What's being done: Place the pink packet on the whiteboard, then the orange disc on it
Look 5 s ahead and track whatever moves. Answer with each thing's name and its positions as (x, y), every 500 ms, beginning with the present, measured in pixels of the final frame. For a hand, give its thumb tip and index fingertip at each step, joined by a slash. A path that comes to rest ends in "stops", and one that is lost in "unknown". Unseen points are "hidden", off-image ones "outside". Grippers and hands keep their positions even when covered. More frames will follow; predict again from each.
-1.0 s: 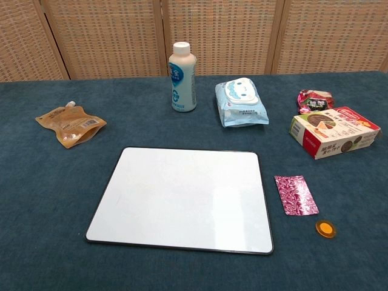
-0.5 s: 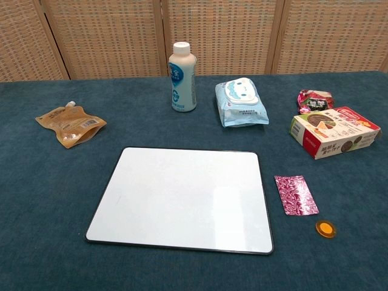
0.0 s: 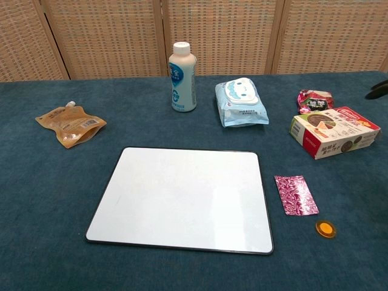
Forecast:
pink patterned packet: (296, 195) (296, 195) (296, 195) (296, 195) (296, 195) (297, 196) (292, 192) (264, 167) (212, 172) (190, 180) (190, 180)
right robot hand: (387, 155)/(366, 98) (341, 191)/(297, 142) (311, 205)/(273, 159) (306, 213)/(272, 166) (305, 218)/(273, 172) (309, 218)/(278, 175) (307, 213)/(276, 171) (276, 188)/(249, 146) (227, 188)/(202, 146) (226, 186)/(196, 140) (278, 181)/(238, 134)

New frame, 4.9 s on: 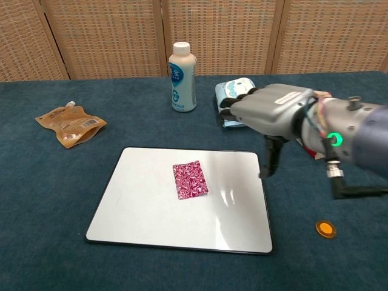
orange disc: (326, 229) (326, 229) (326, 229) (326, 229) (326, 229) (326, 229) (328, 229) (315, 214) (260, 181) (201, 168) (187, 171)
right robot hand: (261, 176)/(221, 124) (347, 202)/(310, 171) (384, 235)/(350, 209) (358, 236)/(327, 211) (335, 240)/(309, 219) (335, 241)/(311, 221) (336, 240)/(317, 223) (322, 224)/(306, 209) (267, 190)/(252, 176) (208, 176)/(193, 165) (197, 177)/(179, 167)

